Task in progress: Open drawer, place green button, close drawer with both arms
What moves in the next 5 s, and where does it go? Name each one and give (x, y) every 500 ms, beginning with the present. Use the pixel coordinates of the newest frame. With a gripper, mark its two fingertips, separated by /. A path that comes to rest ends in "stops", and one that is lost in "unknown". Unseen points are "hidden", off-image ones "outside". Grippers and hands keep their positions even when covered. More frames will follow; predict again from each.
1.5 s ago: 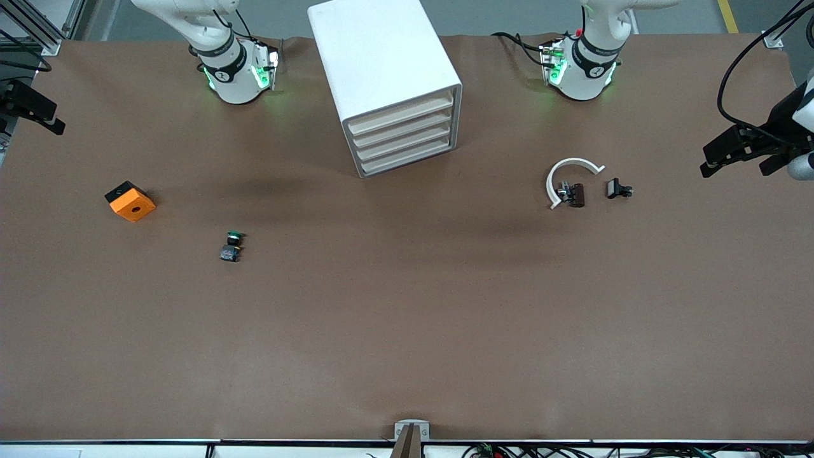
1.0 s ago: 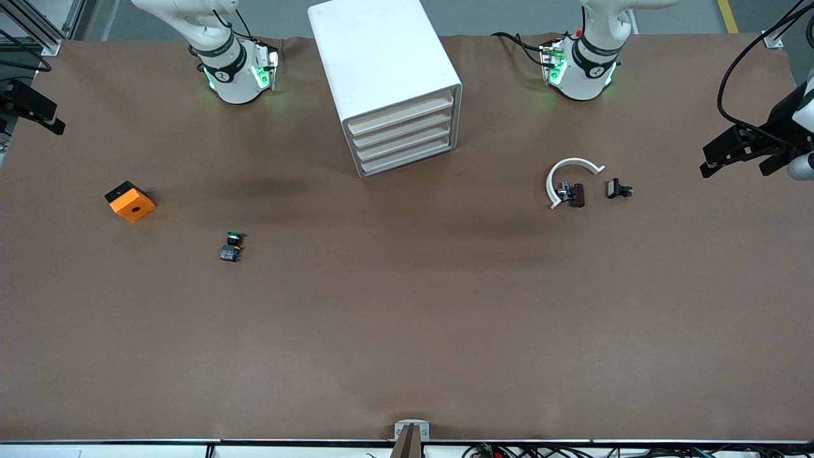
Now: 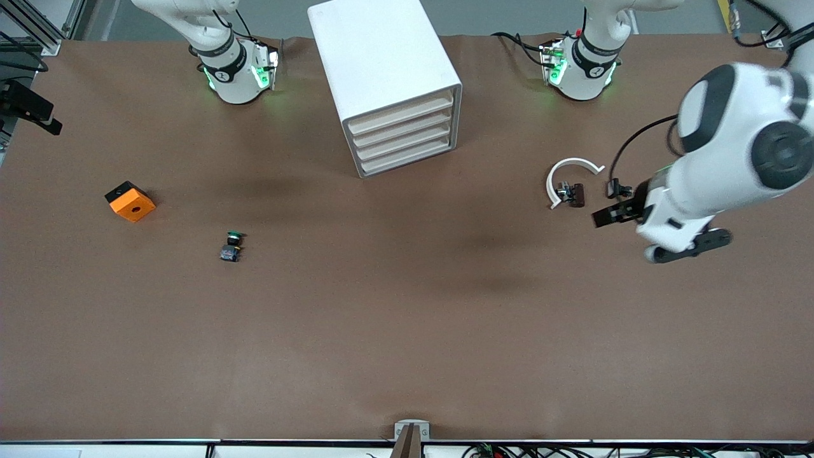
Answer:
robot's left gripper: (600, 220)/(642, 207) (541, 237)/(577, 218) (514, 235)/(543, 212) (486, 223)/(511, 198) (467, 212)/(485, 185) (451, 201)/(461, 171) (446, 175)/(452, 148) (440, 165)/(444, 140) (437, 162)/(438, 138) (432, 149)/(432, 128) (431, 140)/(432, 127)
robot's right gripper: (3, 127)/(58, 130) (10, 142)/(63, 146) (25, 161)/(75, 164) (37, 175)/(84, 179) (50, 175)/(92, 181) (87, 191)/(128, 197) (125, 213)/(162, 221) (163, 226)/(196, 235) (194, 240)/(224, 249) (203, 246)/(232, 255) (222, 245)/(250, 255)

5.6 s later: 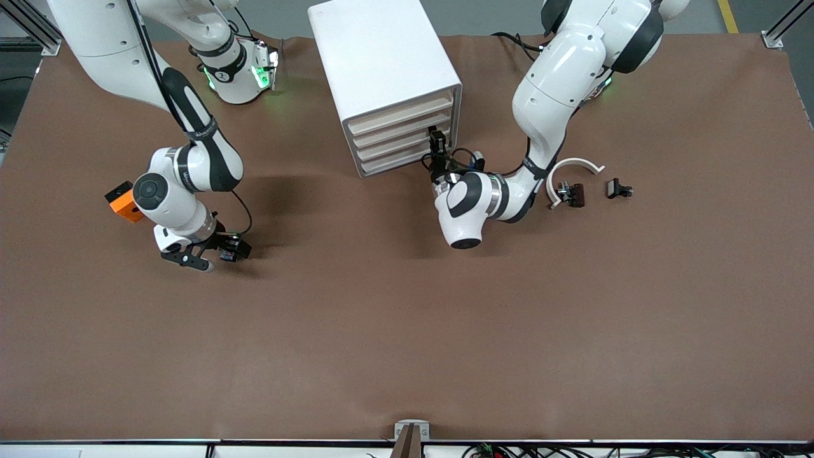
green push button: (232, 247) (232, 247) (228, 244) (233, 239) (252, 229) (296, 216) (338, 195) (385, 171) (410, 162) (423, 162) (436, 162)
white drawer: (392, 112) (392, 112) (393, 115) (397, 123) (405, 139) (410, 152) stops
robot's left gripper: (430, 133)/(430, 125) (430, 131)/(430, 128) (432, 134)/(431, 130) (436, 144)/(436, 140) (445, 164)/(445, 161) (452, 178)/(452, 174) (455, 186)/(455, 181) (456, 193)/(455, 177) (457, 200)/(456, 176) (457, 197)/(456, 173) (458, 190)/(460, 164)
robot's right gripper: (215, 247)/(244, 255) (219, 248)/(241, 255) (224, 249)/(237, 253) (217, 240)/(229, 246) (243, 231)/(254, 240) (288, 214)/(298, 226) (331, 192)/(339, 206) (380, 169)/(386, 183) (407, 150)/(411, 164) (424, 156)/(427, 169) (434, 158)/(437, 172)

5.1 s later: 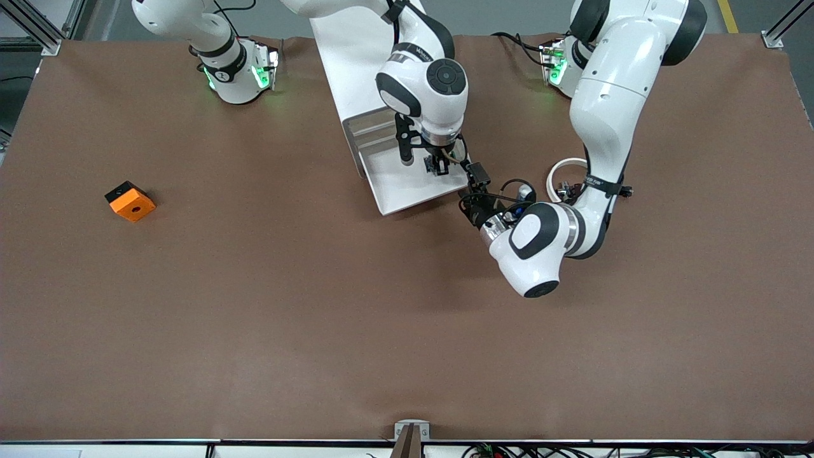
robot's left gripper: (460, 189)/(462, 162) (478, 196)/(485, 166) (502, 198)/(520, 167) (526, 199)/(554, 172) (561, 203)/(594, 184) (594, 208)/(632, 199) (607, 212)/(647, 208) (636, 208)/(677, 206) (671, 203)/(716, 202) (683, 202)/(731, 201) (693, 206)/(744, 205)
robot's right gripper: (434, 159)/(437, 172) (434, 159)/(437, 172) (432, 159)/(435, 177) (419, 161)/(430, 193) (358, 207)/(382, 236) (249, 244)/(285, 264) (160, 253)/(202, 261) (65, 216)/(111, 215) (45, 176)/(95, 176) (45, 157)/(95, 158) (39, 159)/(89, 163)

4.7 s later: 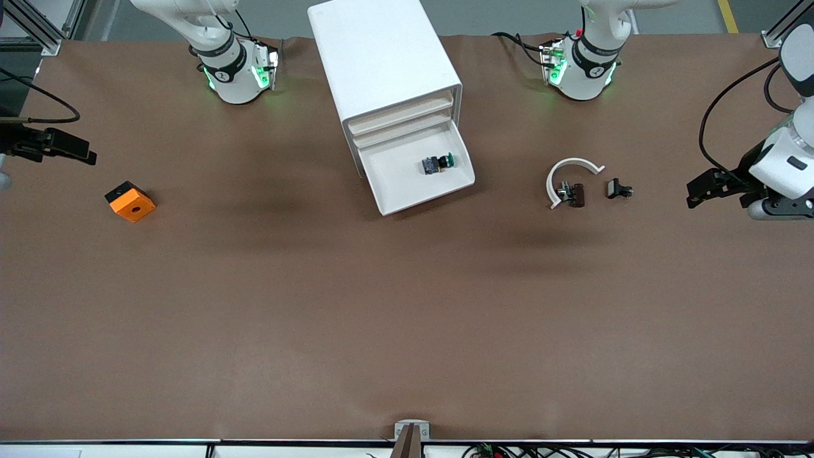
robot's left gripper: (691, 204)/(739, 203) (692, 203)/(744, 202) (697, 187)/(752, 186) (698, 183)/(752, 181) (700, 176)/(754, 173) (685, 177)/(737, 176) (589, 213)/(632, 209) (496, 227)/(535, 219) (442, 225)/(477, 216) (421, 218)/(454, 209) (408, 211)/(439, 201)
robot's right gripper: (43, 157)/(93, 159) (35, 159)/(85, 163) (31, 166)/(82, 169) (13, 142)/(66, 145) (10, 120)/(65, 123) stops

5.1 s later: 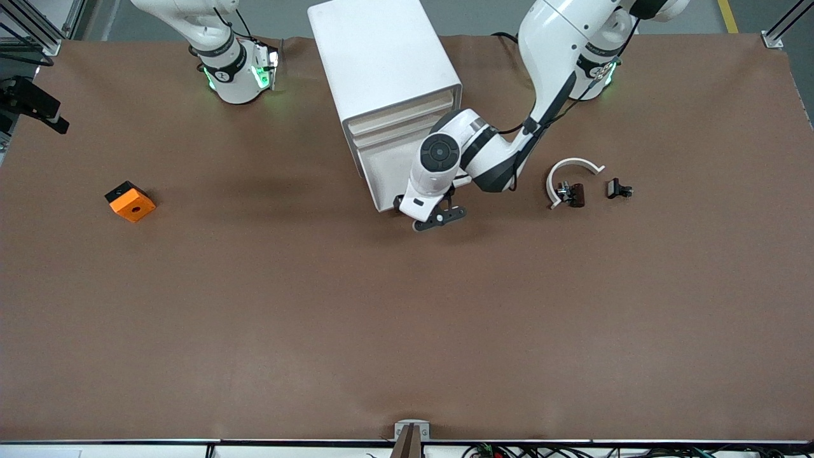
white drawer: (410, 154) (405, 144) (400, 131) (395, 119) (392, 112) stops
robot's left gripper: (405, 209)/(436, 198) (399, 201)/(429, 190) (391, 192)/(420, 179) (383, 184)/(411, 169) (375, 173)/(401, 156) (375, 172)/(400, 154) (374, 182)/(398, 162) (398, 223)/(422, 201) (450, 259)/(478, 239) (529, 249)/(564, 235) (619, 223)/(660, 216)

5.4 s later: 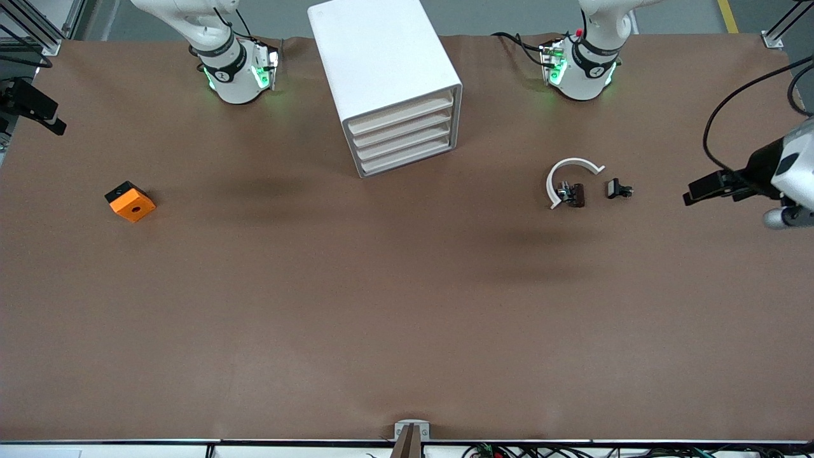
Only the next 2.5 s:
robot's left gripper: (685, 202)/(728, 197) (695, 176)/(744, 174) (696, 174)/(745, 173) (695, 174)/(746, 173) (690, 164)/(743, 165) (694, 161)/(748, 162)

